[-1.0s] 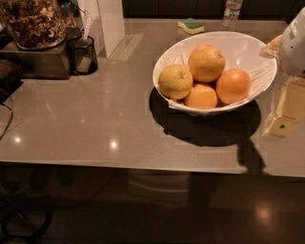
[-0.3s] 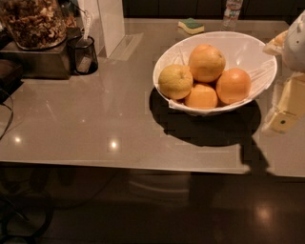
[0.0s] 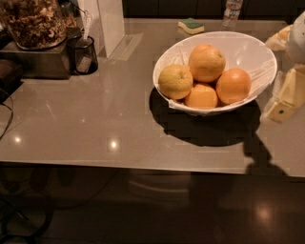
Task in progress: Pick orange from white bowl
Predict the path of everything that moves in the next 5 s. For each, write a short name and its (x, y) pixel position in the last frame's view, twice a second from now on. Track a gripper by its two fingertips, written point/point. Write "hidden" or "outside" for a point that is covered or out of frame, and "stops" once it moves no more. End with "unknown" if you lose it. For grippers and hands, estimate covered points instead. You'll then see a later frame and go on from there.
robot gripper: (264, 121)/(266, 45) (256, 112)/(261, 48) (250, 105)/(254, 55) (247, 98)/(250, 59) (240, 92)/(243, 54) (237, 88)/(243, 55) (240, 89)/(249, 58) (235, 94)/(244, 67) (231, 97)/(240, 71) (230, 99)/(239, 73) (229, 100)/(239, 74)

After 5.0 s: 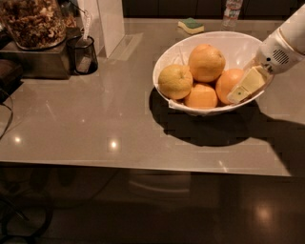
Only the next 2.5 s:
bright orange: (233, 86) (234, 81) (235, 76) (240, 71) (255, 68) (264, 66)
robot gripper: (229, 100)/(239, 74) (230, 95)/(240, 69) (231, 91)/(241, 64) (236, 88)/(246, 60) (249, 86)/(258, 57) (258, 85)/(267, 55)

